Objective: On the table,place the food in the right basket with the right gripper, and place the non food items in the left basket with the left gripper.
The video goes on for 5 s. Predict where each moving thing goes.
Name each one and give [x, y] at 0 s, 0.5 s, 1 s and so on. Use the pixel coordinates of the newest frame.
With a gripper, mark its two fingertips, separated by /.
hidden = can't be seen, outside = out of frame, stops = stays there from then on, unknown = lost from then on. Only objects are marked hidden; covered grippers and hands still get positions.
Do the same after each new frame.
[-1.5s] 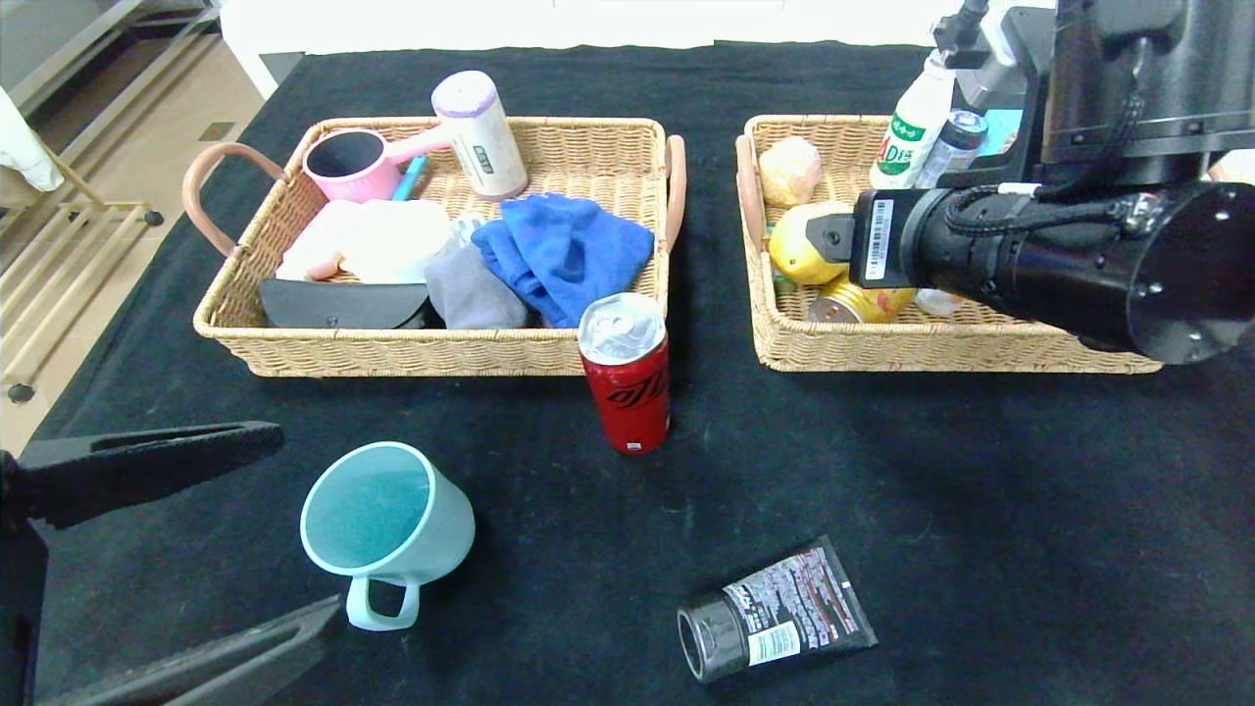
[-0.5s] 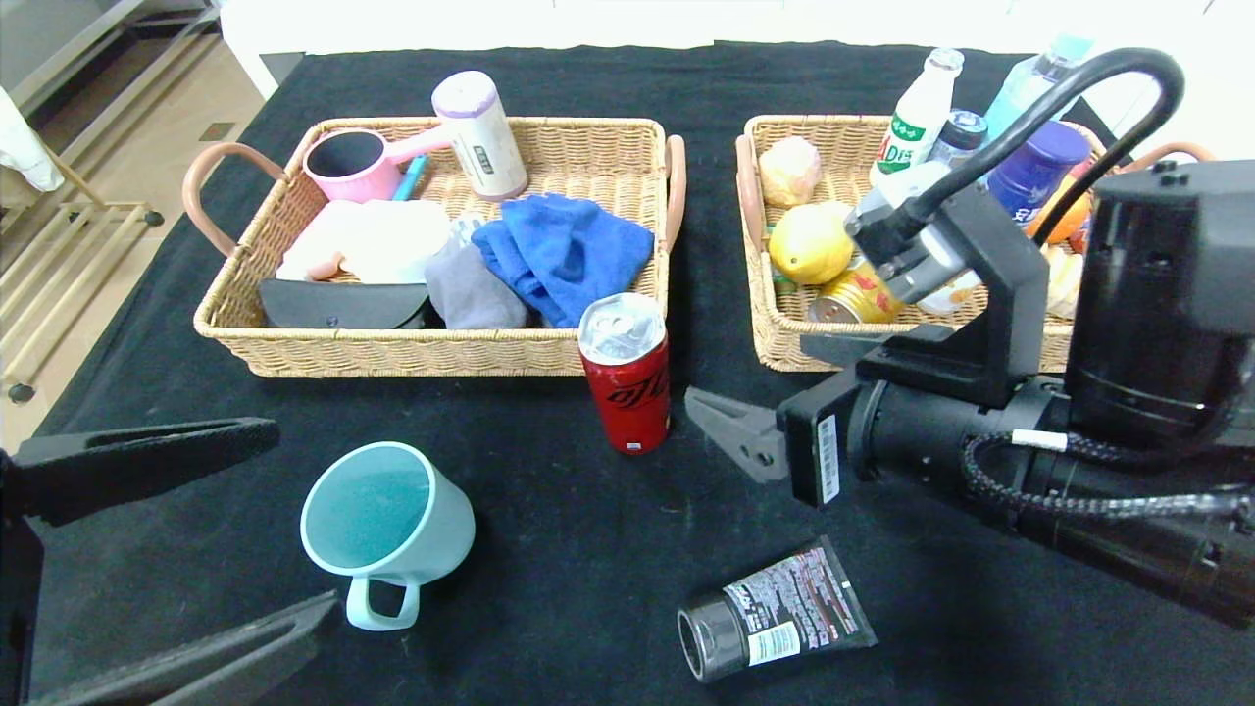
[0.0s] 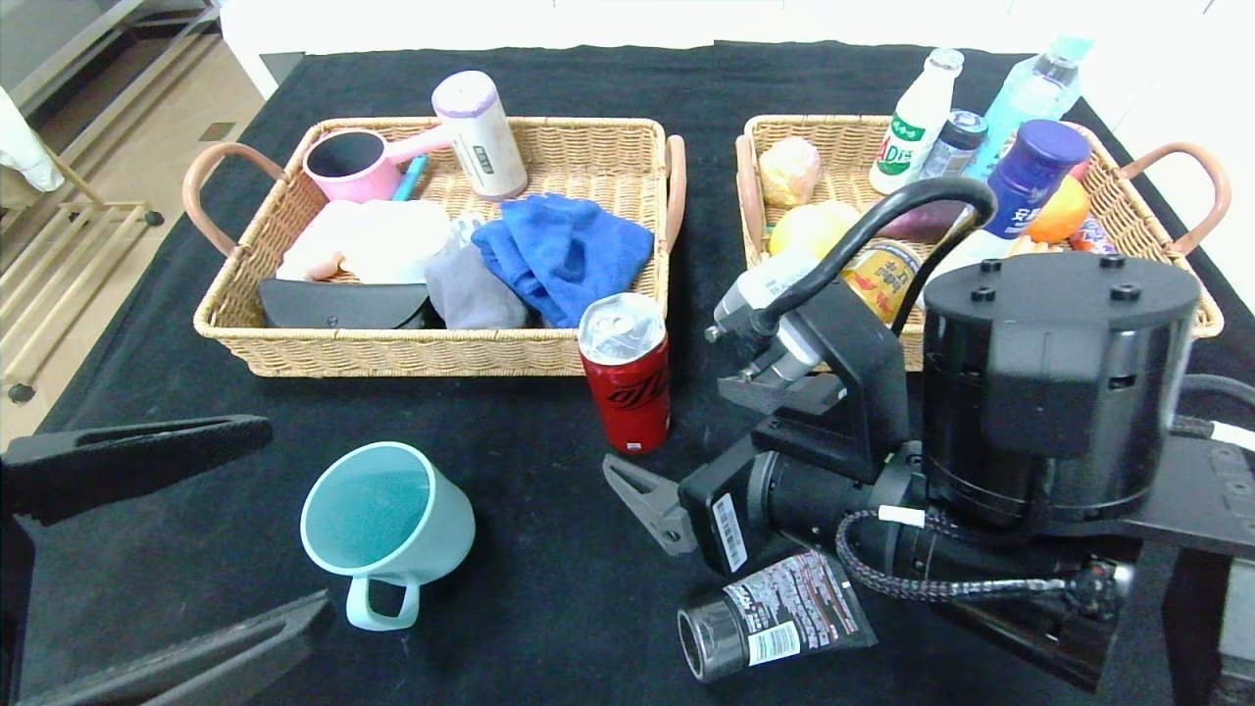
red cola can: [625, 375] [625, 375] [625, 375] [628, 373] [639, 367] [641, 368] [643, 370] [686, 359] [757, 339] [928, 323] [1043, 292]
left gripper: [273, 428]/[329, 596] [272, 428]/[329, 597] [271, 428]/[329, 598] [271, 428]/[330, 598] [275, 428]/[333, 598] [275, 428]/[334, 600] [276, 429]/[335, 601] [279, 432]/[339, 604] [284, 437]/[345, 606] [294, 443]/[354, 612] [294, 443]/[355, 612]
right gripper: [602, 461]/[718, 386] [585, 427]/[697, 364] [569, 392]/[677, 341] [563, 381]/[669, 331] [582, 367]/[673, 329] [586, 367]/[675, 331] [589, 367]/[677, 333] [629, 354]/[726, 321] [694, 333]/[804, 300] [865, 313]/[966, 287] [980, 278]/[1078, 264]

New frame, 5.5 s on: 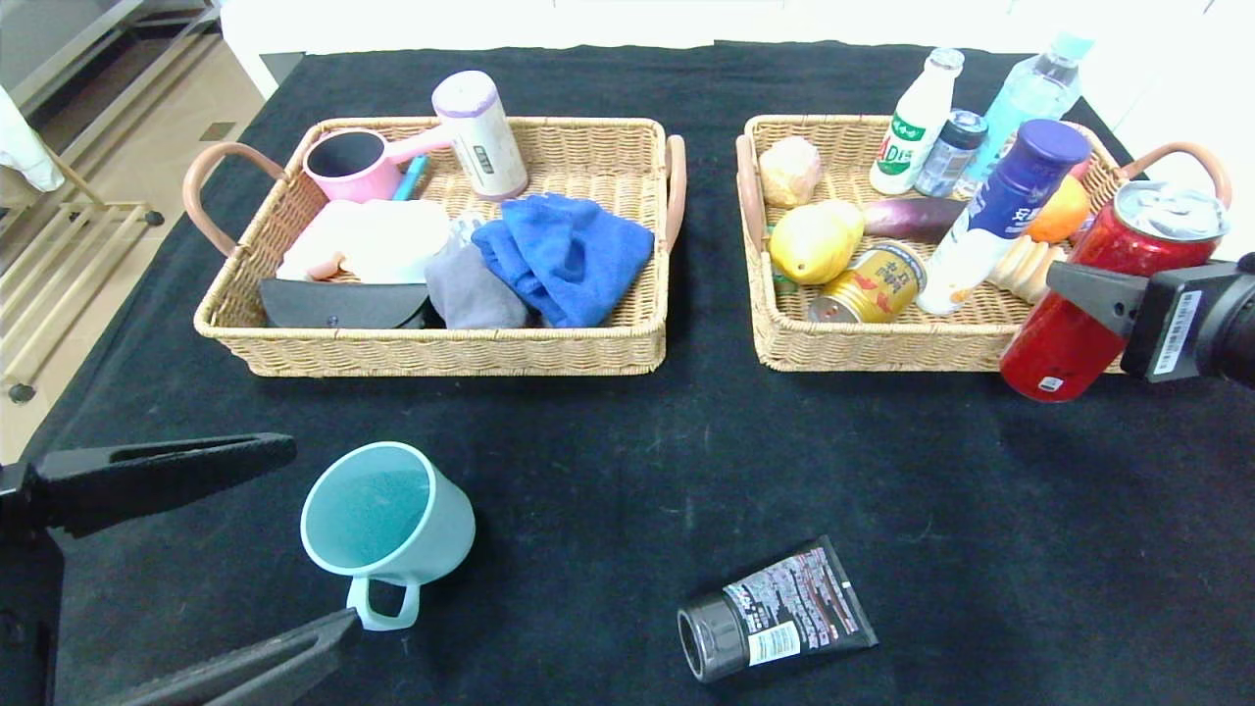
red cola can: [1112, 290] [1163, 260] [1196, 196] [1151, 167] [1124, 175] [1113, 178] [1098, 201] stops
right gripper: [1049, 273]/[1145, 261] [1104, 240]/[1197, 233] [1155, 167]/[1239, 167] [1110, 142]/[1192, 144] [1087, 150]/[1167, 150] [1079, 158]/[1158, 155] [1080, 176]/[1176, 160] [1095, 255]/[1199, 232] [1022, 378]/[1143, 353] [965, 509]/[1055, 425] [912, 623]/[965, 475]

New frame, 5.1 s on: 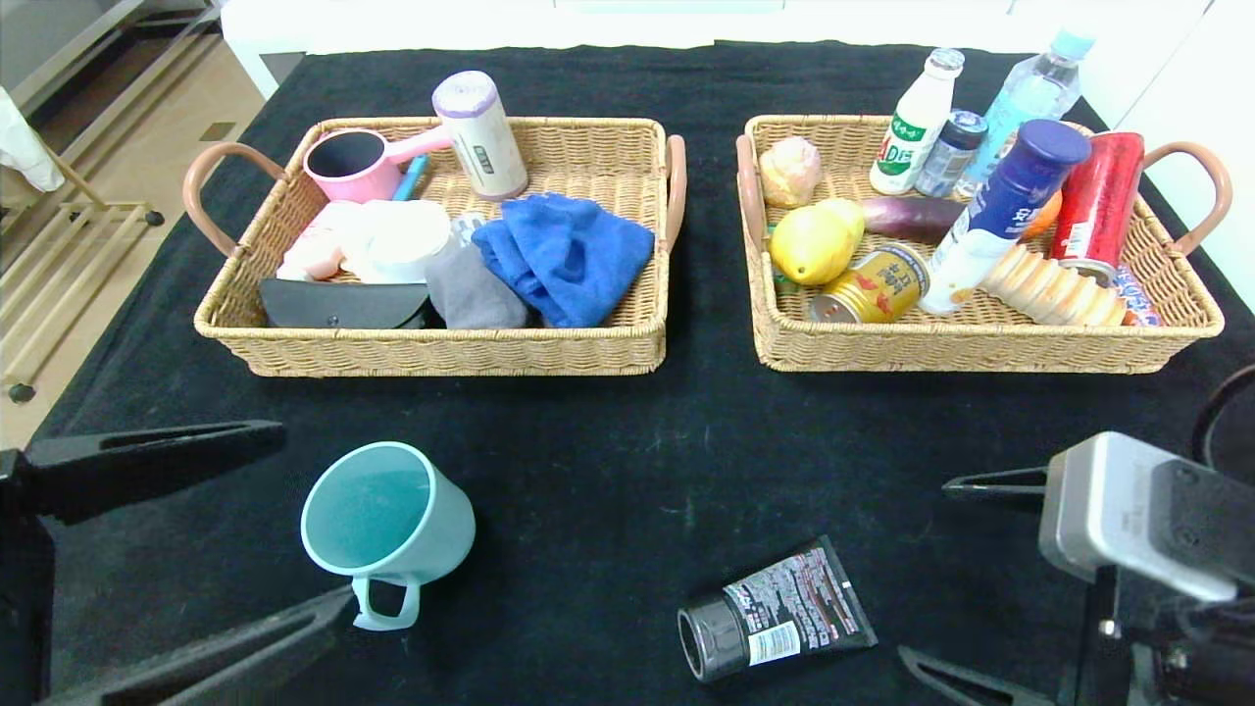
black cosmetic tube: [777, 612] [777, 612] [777, 612] [777, 612] [775, 612] [774, 613] [773, 611] [767, 565] [718, 402] [649, 252] [602, 220]
left gripper: [284, 431]/[355, 590] [232, 424]/[289, 595] [218, 422]/[268, 602] [214, 422]/[264, 602] [215, 423]/[265, 603] [218, 426]/[268, 605] [218, 426]/[267, 606] [207, 416]/[250, 604] [214, 419]/[258, 604] [227, 423]/[275, 603] [226, 422]/[275, 599]
right gripper: [898, 653]/[941, 488] [808, 686]/[840, 511] [765, 690]/[791, 524] [740, 692]/[762, 534] [738, 681]/[756, 547] [742, 667]/[754, 562] [745, 652]/[754, 572] [729, 601]/[755, 525] [668, 424]/[735, 372] [605, 271]/[682, 242] [561, 243]/[632, 214]

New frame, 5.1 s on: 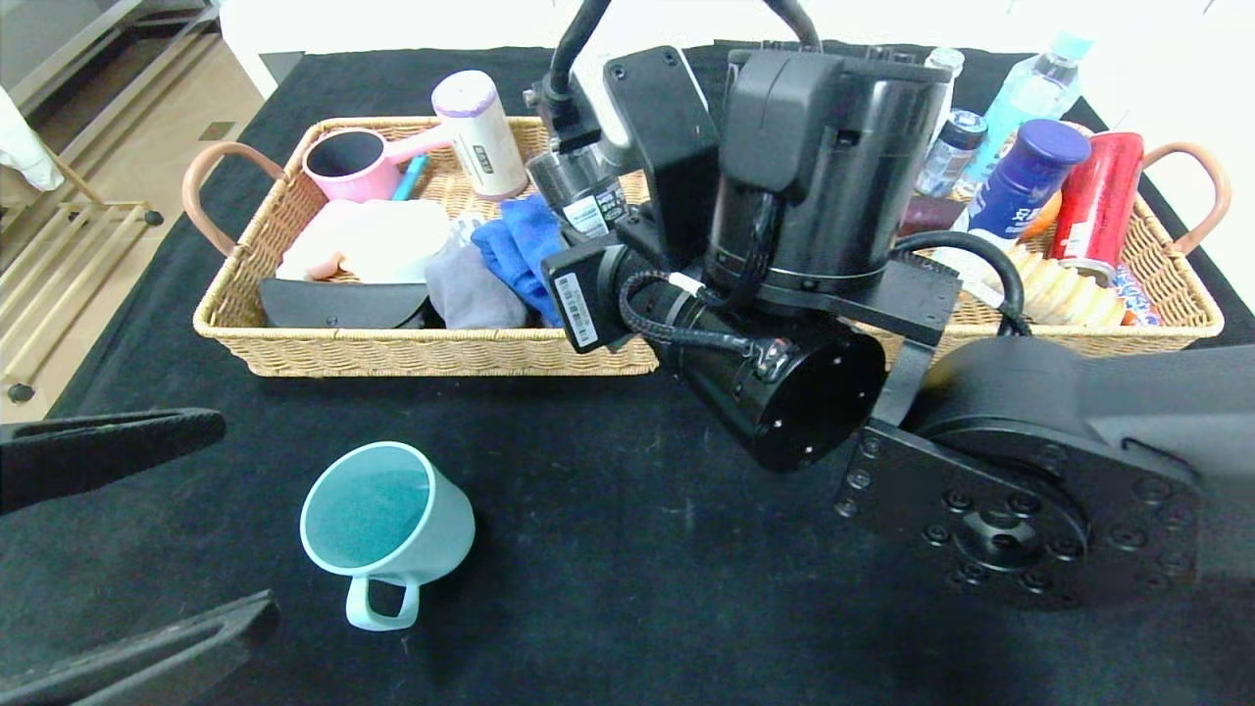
black cosmetic tube: [596, 216] [574, 211] [565, 205] [579, 214] [582, 232] [589, 265] stops
left gripper: [226, 422]/[275, 598] [234, 424]/[284, 601] [241, 427]/[294, 601] [249, 430]/[306, 600] [257, 433]/[316, 598] [258, 433]/[321, 597] [253, 432]/[322, 585] [217, 431]/[298, 572] [195, 448]/[282, 577] [205, 455]/[303, 562] [204, 453]/[315, 542]
right gripper: [555, 239]/[625, 210] [538, 232]/[604, 201] [530, 226]/[595, 195] [542, 233]/[610, 200] [536, 240]/[624, 199] [535, 253]/[643, 203] [570, 294]/[686, 229] [725, 411]/[832, 299] [950, 537]/[1002, 374] [1132, 645]/[1121, 441] [1199, 698]/[1180, 483]

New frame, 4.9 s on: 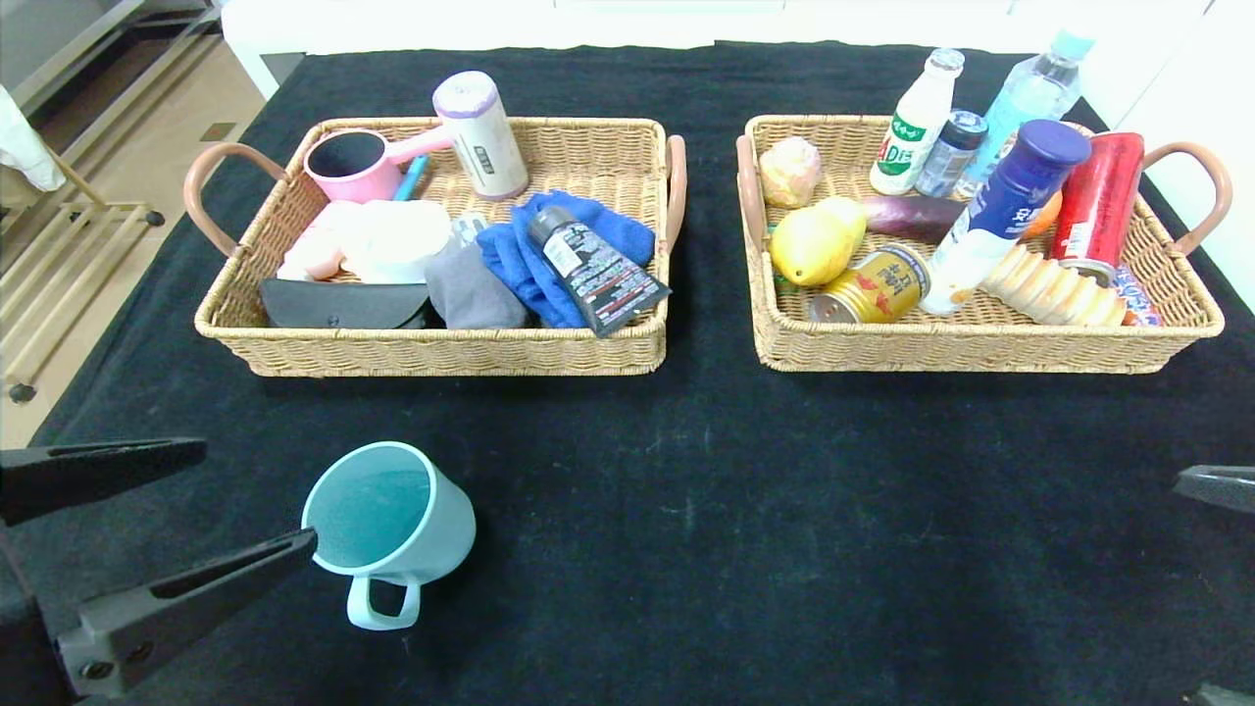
left gripper: [206, 449]/[316, 539] [198, 462]/[312, 543] [198, 449]/[318, 518] [212, 454]/[324, 500] [226, 458]/[331, 483] [242, 464]/[339, 468] [282, 479]/[374, 480] [320, 493]/[407, 493] [332, 496]/[411, 495] [342, 490]/[385, 482] [357, 487]/[374, 477]
right gripper: [1194, 696]/[1177, 481] [1216, 677]/[1199, 473] [1218, 588]/[1212, 410] [1202, 586]/[1200, 413] [1186, 584]/[1188, 417] [1170, 583]/[1176, 420] [1162, 584]/[1167, 424] [1155, 585]/[1159, 428] [1152, 589]/[1155, 429] [1149, 596]/[1147, 435] [1142, 593]/[1143, 435]

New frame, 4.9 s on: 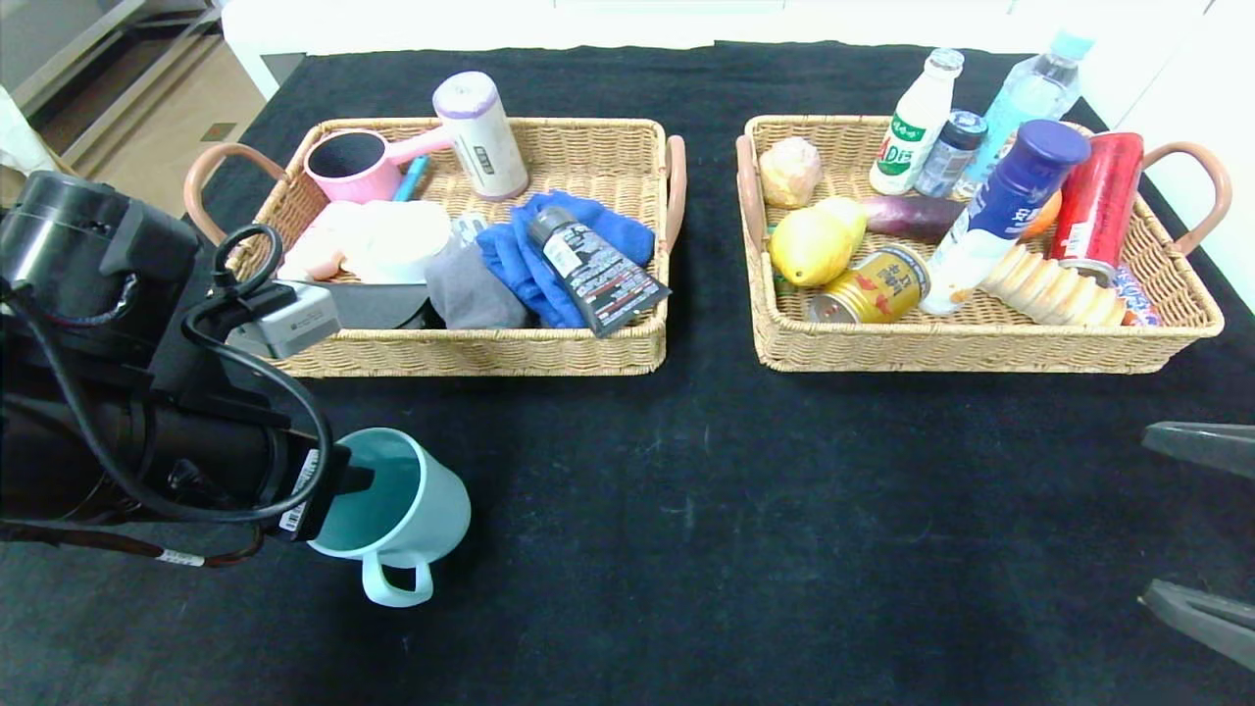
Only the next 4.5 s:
teal mug: [384, 510] [384, 512] [371, 508] [357, 494] [365, 347] [371, 230] [372, 165] [379, 140] [402, 143] [412, 171]
left gripper: [357, 486]/[374, 477] [355, 488]/[373, 480] [340, 482]/[358, 474] [326, 468]/[343, 458] [327, 339]/[343, 327] [328, 232]/[343, 223] [327, 171]/[339, 161] [334, 145]/[346, 135] [359, 146]/[372, 136] [358, 169]/[388, 142]

